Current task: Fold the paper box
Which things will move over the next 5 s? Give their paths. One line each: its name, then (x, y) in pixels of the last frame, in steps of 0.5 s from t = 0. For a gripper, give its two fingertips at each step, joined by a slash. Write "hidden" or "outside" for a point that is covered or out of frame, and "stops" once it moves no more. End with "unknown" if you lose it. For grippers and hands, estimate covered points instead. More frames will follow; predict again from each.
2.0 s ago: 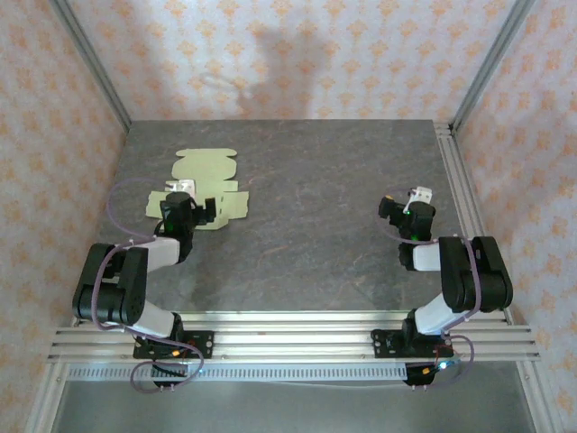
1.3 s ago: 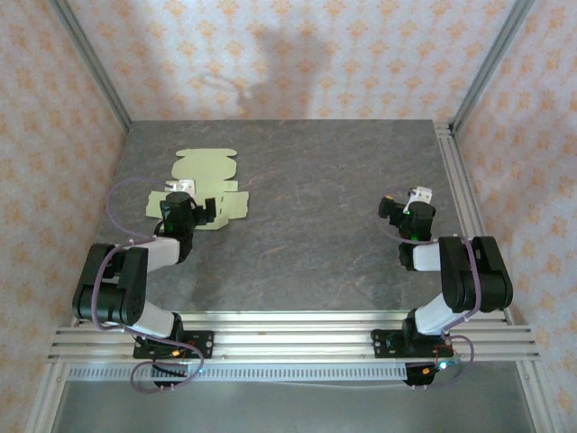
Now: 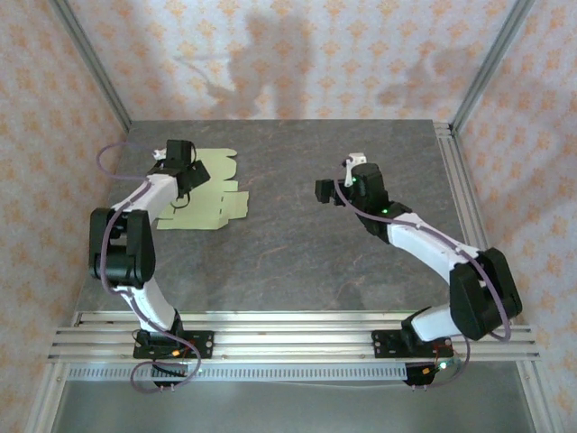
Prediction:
light green paper box: (198, 192) (202, 192) (226, 191) (270, 198) (269, 198) (268, 198) (274, 208) (289, 216) (289, 217) (282, 230) (288, 231)
robot's left gripper: (170, 188)/(197, 174) (184, 207)/(207, 190) (217, 207)/(233, 183) (247, 201)/(267, 179) (224, 188)/(249, 169) (221, 193)/(246, 174) (218, 187)/(246, 174) (237, 184)/(264, 175) (266, 180)/(280, 176) (252, 201)/(265, 194) (239, 221)/(257, 211)
robot's right gripper: (322, 182)/(352, 179) (315, 182)/(345, 180) (315, 186)/(343, 187) (319, 199)/(340, 209) (307, 217)/(316, 223) (303, 220)/(304, 220) (322, 207)/(322, 207) (328, 200)/(346, 192) (330, 213)/(354, 215) (304, 219)/(324, 228) (303, 197)/(326, 205)

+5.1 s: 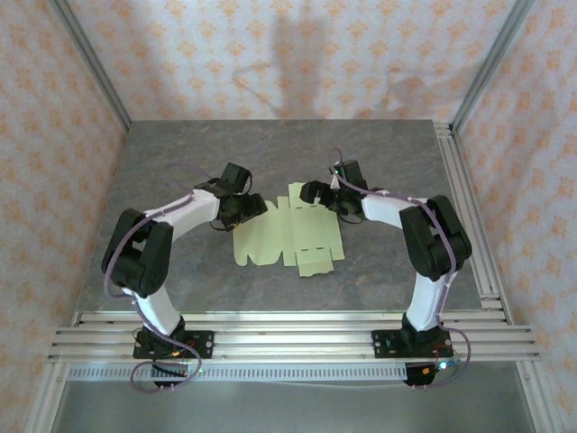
light green paper box: (290, 230) (290, 230) (290, 229) (289, 229) (289, 231) (287, 229) (288, 227) (297, 218) (306, 213) stops
robot's left gripper: (239, 221)/(261, 210) (273, 204)/(285, 200) (279, 218)/(284, 217) (279, 218)/(283, 217) (278, 218)/(285, 215) (276, 219)/(283, 216) (276, 218)/(285, 214) (245, 208)/(269, 194) (236, 214)/(261, 200) stops
robot's right gripper: (304, 195)/(328, 202) (332, 194)/(356, 204) (328, 210)/(350, 222) (327, 215)/(333, 219) (330, 221)/(330, 221) (329, 222)/(336, 225) (331, 225)/(331, 225) (335, 210)/(335, 210) (348, 204)/(348, 204) (346, 209)/(346, 209) (341, 205)/(341, 205)

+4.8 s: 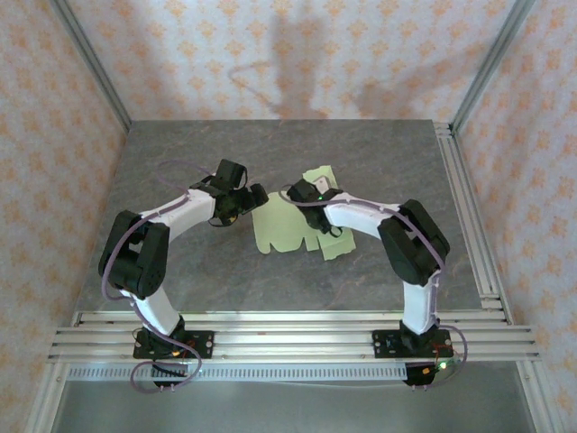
light green paper box: (305, 216) (302, 215) (303, 213) (298, 216) (286, 225) (285, 226) (280, 233) (280, 237) (281, 235) (280, 230) (280, 230)
robot's left gripper: (236, 213)/(261, 199) (236, 213)/(262, 199) (236, 213)/(262, 200) (236, 213)/(262, 200) (237, 213)/(262, 200) (244, 190)/(270, 179) (263, 171)/(286, 162) (287, 183)/(304, 178) (291, 194)/(303, 189) (299, 191)/(302, 190) (300, 192)/(303, 190)
robot's right gripper: (342, 206)/(342, 206) (340, 204)/(340, 204) (336, 204)/(336, 204) (335, 204)/(335, 204) (323, 211)/(323, 211) (320, 208)/(320, 208) stops

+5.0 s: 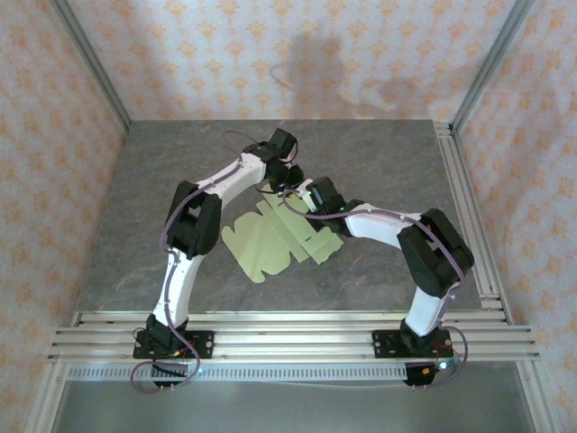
robot's left gripper: (300, 192)/(303, 190) (272, 192)/(291, 182) (240, 206)/(257, 196) (247, 204)/(261, 195) (254, 210)/(268, 201) (262, 207)/(275, 200) (270, 206)/(284, 199) (273, 213)/(285, 207) (273, 214)/(284, 208) (273, 212)/(285, 205) (248, 188)/(267, 177)

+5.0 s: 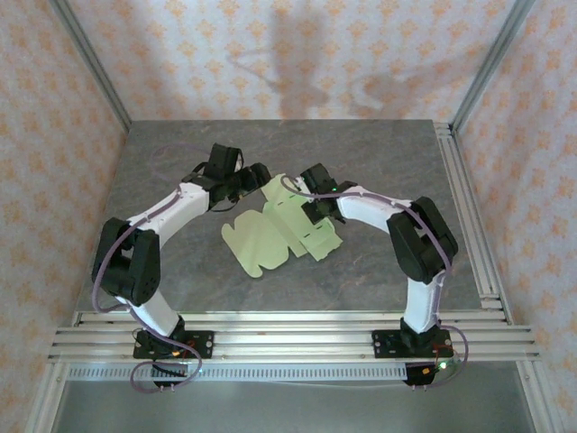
light green paper box: (282, 225) (279, 226) (279, 227) (284, 227) (282, 230) (280, 225) (288, 226) (293, 226) stops
robot's left gripper: (248, 188)/(267, 177) (242, 196)/(261, 185) (242, 197)/(261, 186) (237, 196)/(256, 183) (221, 182)/(239, 170) (237, 187)/(253, 178) (249, 192)/(265, 186) (249, 196)/(265, 191) (247, 197)/(263, 194) (248, 196)/(264, 196) (254, 198)/(268, 200)
robot's right gripper: (316, 207)/(316, 207) (316, 214)/(320, 212) (317, 216)/(317, 216) (321, 210)/(321, 210) (317, 206)/(317, 206) (314, 197)/(314, 197) (314, 198)/(314, 198) (314, 195)/(314, 195) stops

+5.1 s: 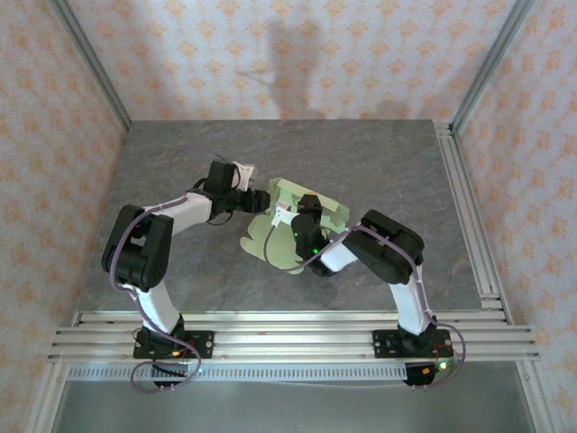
robot's left gripper: (255, 198)/(269, 200) (262, 201)/(272, 203) (262, 203)/(272, 205) (262, 203)/(272, 205) (271, 206)/(279, 209) (266, 204)/(274, 207) (270, 203)/(276, 205) (272, 202)/(274, 202) (273, 199)/(274, 199) (278, 202)/(279, 203) (279, 205)/(281, 207)
robot's right gripper: (311, 193)/(311, 193) (310, 194)/(310, 194) (308, 193)/(308, 193) (309, 196)/(309, 195) (308, 196)/(308, 196) (308, 196)/(308, 196) (307, 196)/(307, 196) (305, 198)/(306, 193) (288, 210)/(305, 190) (306, 165)/(324, 166) (294, 184)/(307, 187)

